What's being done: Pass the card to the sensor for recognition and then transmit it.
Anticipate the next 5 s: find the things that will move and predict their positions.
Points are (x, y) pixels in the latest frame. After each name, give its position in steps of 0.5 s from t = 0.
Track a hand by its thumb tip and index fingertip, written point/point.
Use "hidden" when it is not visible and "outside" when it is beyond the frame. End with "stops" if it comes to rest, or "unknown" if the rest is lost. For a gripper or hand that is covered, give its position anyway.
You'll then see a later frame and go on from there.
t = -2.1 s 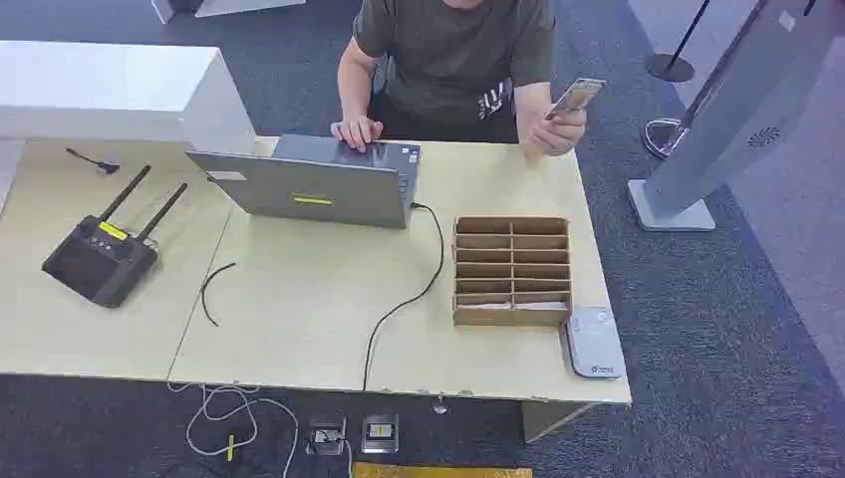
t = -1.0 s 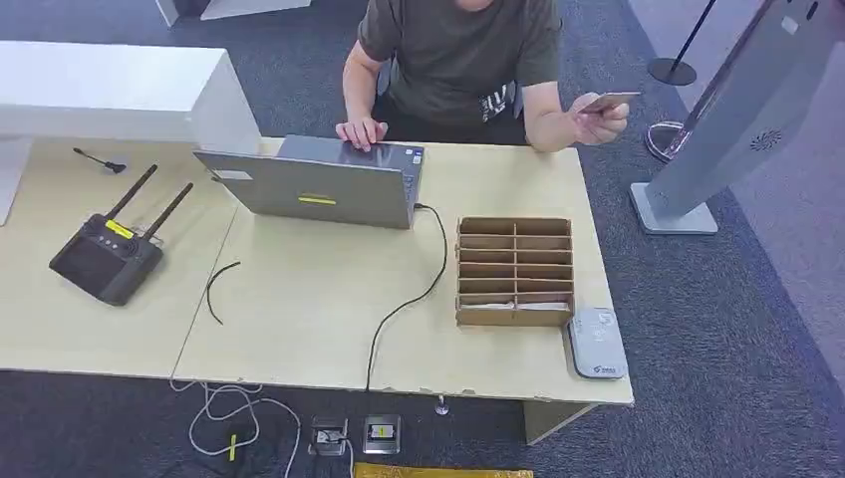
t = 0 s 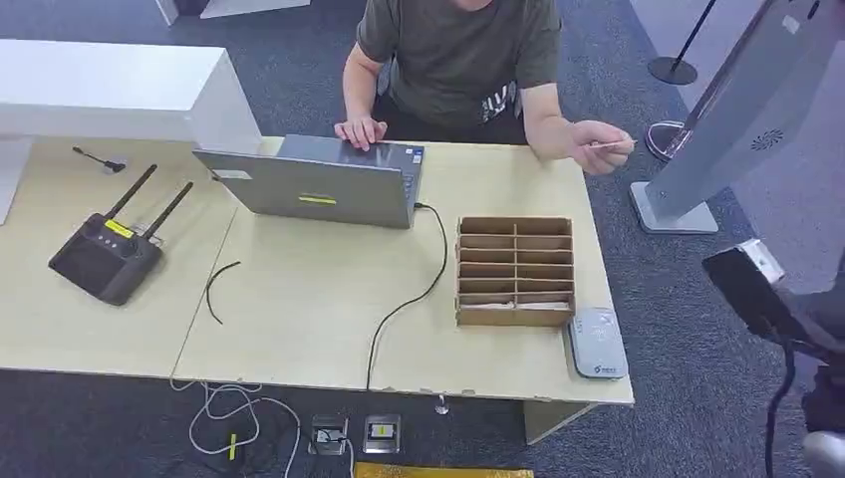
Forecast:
printed ID card: (609, 144) (644, 219) (652, 269) (653, 237) (642, 246) (647, 283) (643, 315) (644, 308) (648, 293) (651, 277) (620, 257)
human hand on the right: (621, 140)/(607, 149) (638, 203)/(646, 209) (648, 254)/(659, 255) (635, 224)/(647, 230) (576, 184)/(572, 195) (512, 185)/(517, 192) (499, 185)/(506, 191) (503, 180)/(509, 187) (508, 175)/(514, 181) (512, 169)/(519, 176) (540, 195)/(553, 200)
five-fingered robot hand: outside (691, 283)/(733, 180) (647, 280)/(679, 185) (652, 248)/(652, 230) (651, 251)/(648, 236) (643, 290)/(655, 274) (639, 325)/(653, 307) (641, 318)/(653, 300) (645, 301)/(655, 284) (650, 284)/(656, 268) (623, 265)/(623, 248)

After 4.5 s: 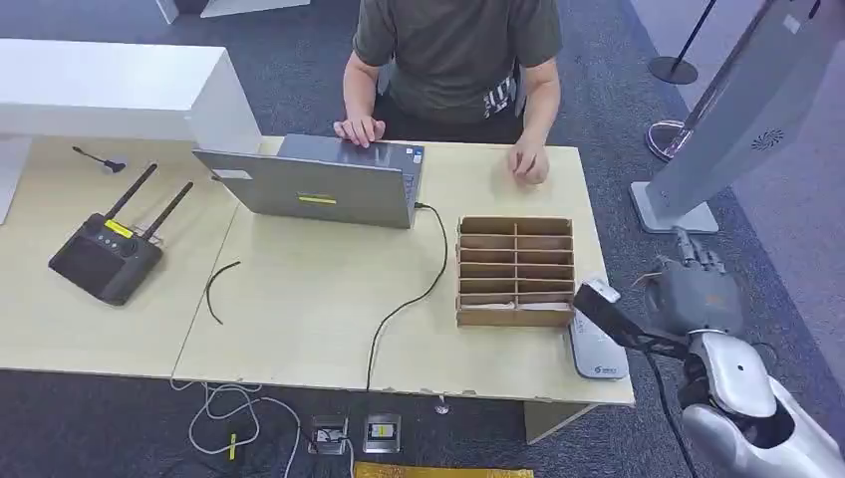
printed ID card: (651, 277) (620, 257) (590, 236) (571, 214) (526, 184) (478, 161) (475, 154) stops
human hand on the right: (512, 169)/(519, 176) (540, 195)/(553, 200) (567, 222)/(587, 225) (566, 211)/(583, 215) (527, 183)/(537, 191) (473, 160)/(483, 172) (466, 153)/(477, 165) stops
five-fingered robot hand: (650, 284)/(656, 268) (623, 265)/(623, 248) (596, 247)/(590, 228) (580, 246)/(591, 207) (568, 257)/(600, 191) (569, 281)/(606, 204) (574, 311)/(605, 231) (573, 332)/(595, 255) (562, 332)/(582, 262) (550, 340)/(573, 262) (545, 336)/(565, 259)

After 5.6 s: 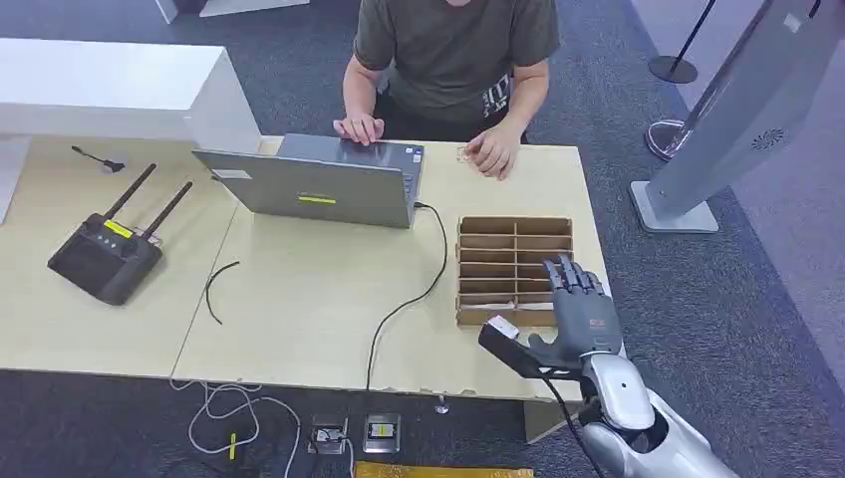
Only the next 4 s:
white card: (543, 306) (543, 306) (543, 306) (543, 309) (543, 311) (545, 312) (547, 308) (559, 261) (558, 235)
human hand on the right: (466, 149)/(477, 164) (466, 149)/(477, 164) (466, 149)/(477, 164) (466, 149)/(477, 164) (466, 149)/(477, 163) (467, 148)/(477, 162) (469, 148)/(477, 161) (481, 137)/(488, 149) (523, 190)/(544, 197)
five-fingered robot hand: (532, 338)/(547, 260) (528, 338)/(541, 263) (528, 335)/(540, 261) (533, 324)/(540, 284) (538, 316)/(540, 302) (538, 316)/(542, 300) (540, 306)/(545, 289) (554, 257)/(557, 241) (553, 232)/(556, 216)

